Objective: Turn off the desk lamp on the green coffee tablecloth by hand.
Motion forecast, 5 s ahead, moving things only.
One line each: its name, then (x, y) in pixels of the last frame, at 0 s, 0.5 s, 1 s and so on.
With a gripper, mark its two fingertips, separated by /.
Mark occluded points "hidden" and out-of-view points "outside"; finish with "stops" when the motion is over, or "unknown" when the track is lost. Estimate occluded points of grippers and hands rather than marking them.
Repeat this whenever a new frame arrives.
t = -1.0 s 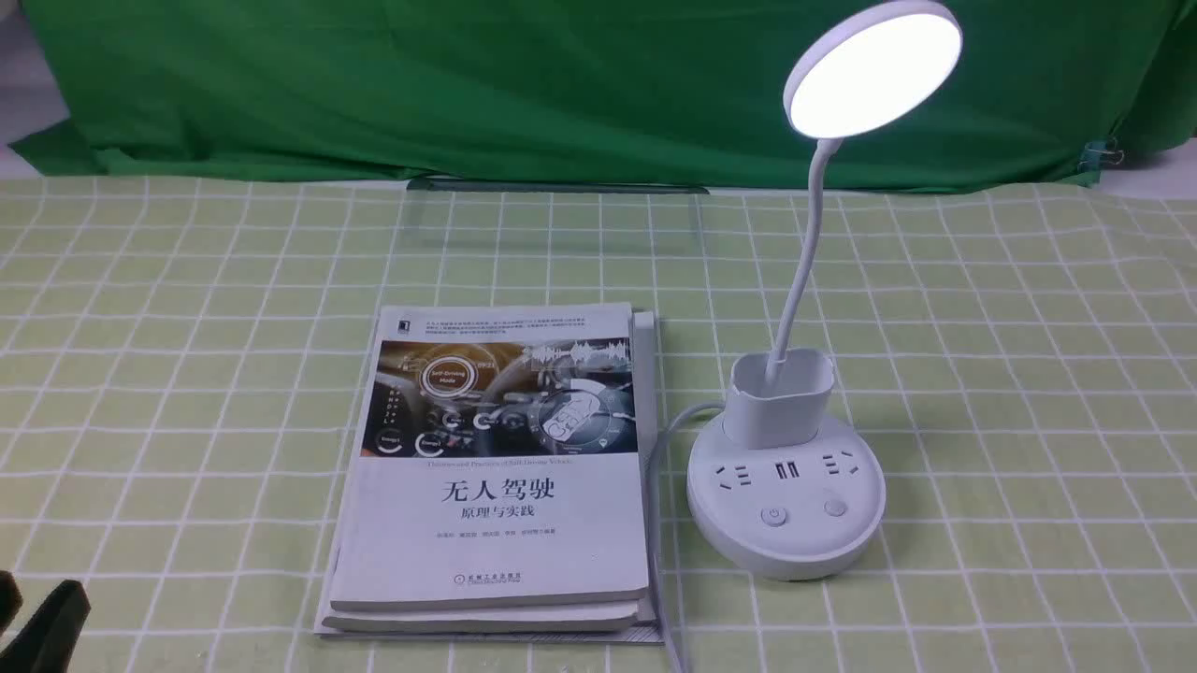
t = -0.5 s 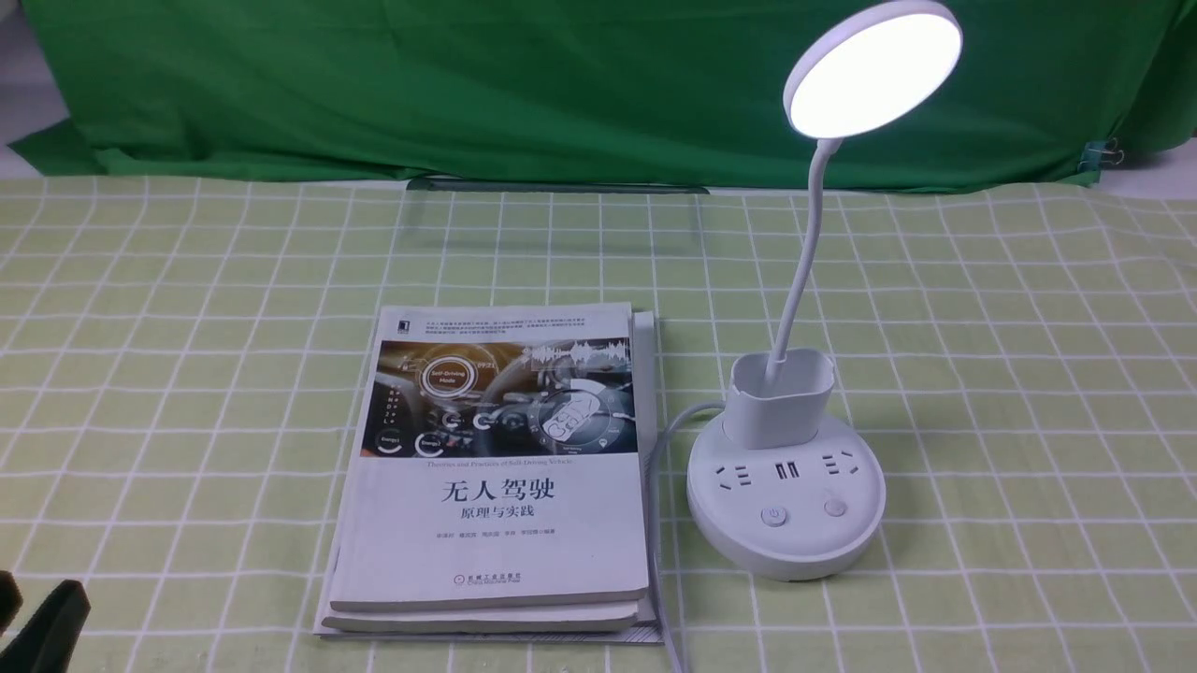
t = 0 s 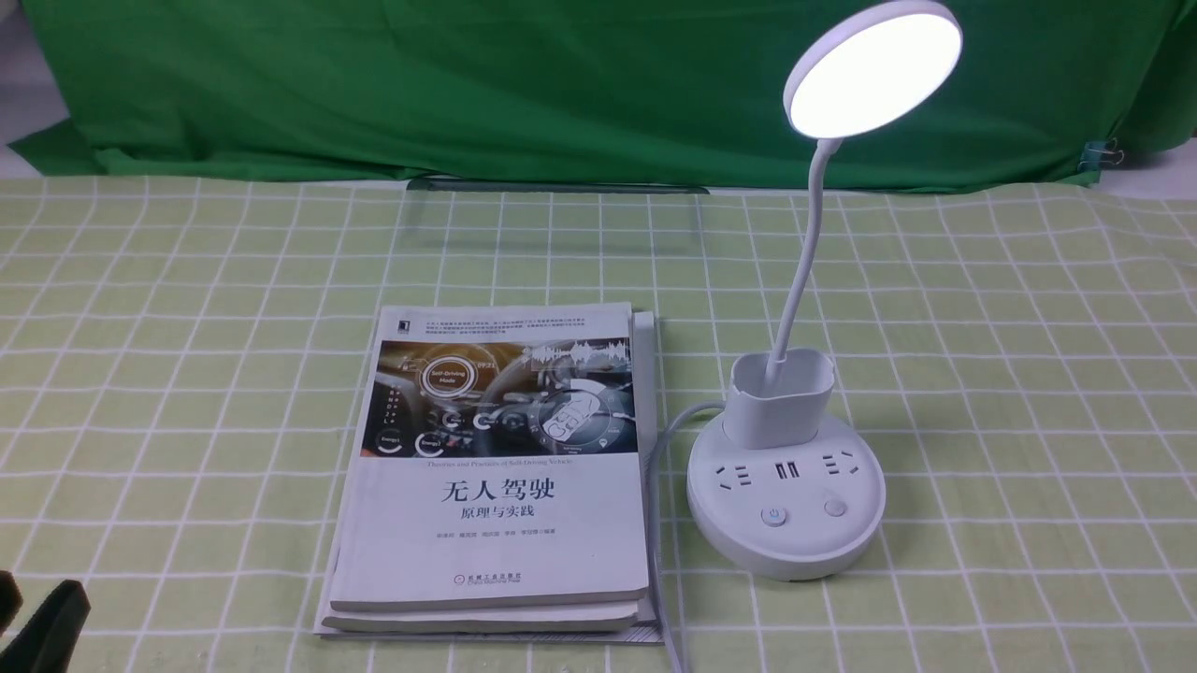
robot's right gripper: outside outside outside (1067, 447)/(1074, 447) (822, 439)/(827, 438) (808, 456)/(813, 455) (808, 462)/(814, 460) (813, 451)/(818, 450) (822, 454)/(827, 452) (973, 482)/(980, 479) (1084, 349)/(1095, 344)

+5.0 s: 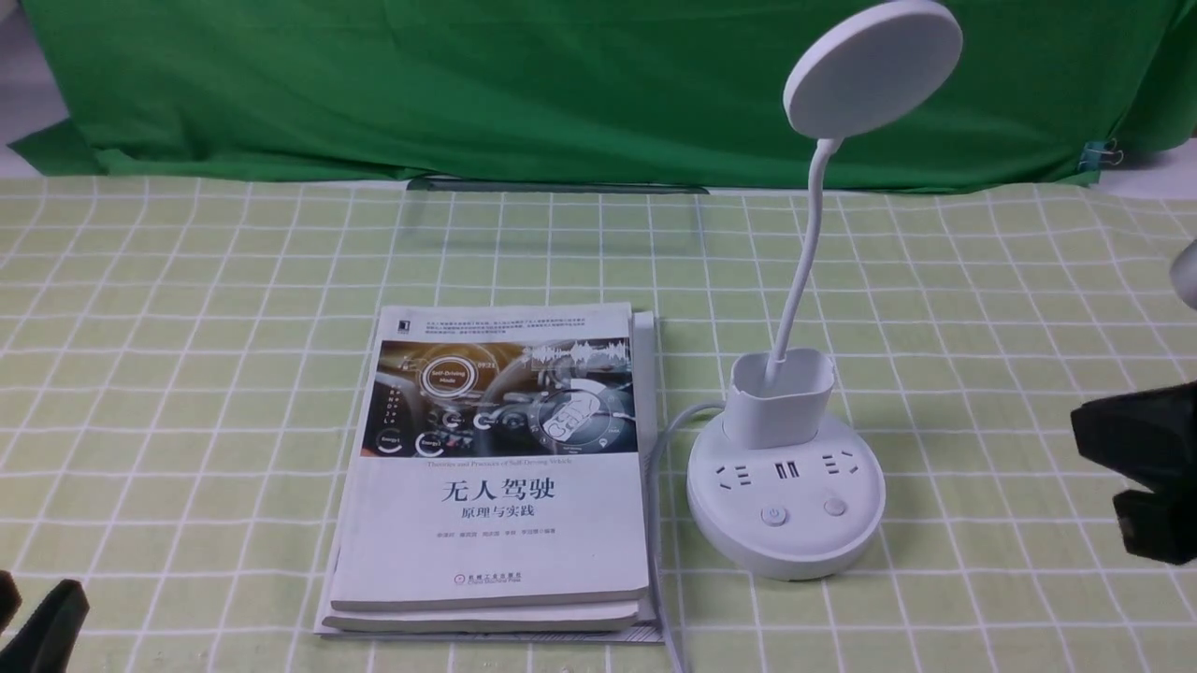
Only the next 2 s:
robot's right gripper: (1084, 349)/(1095, 344) outside outside stops

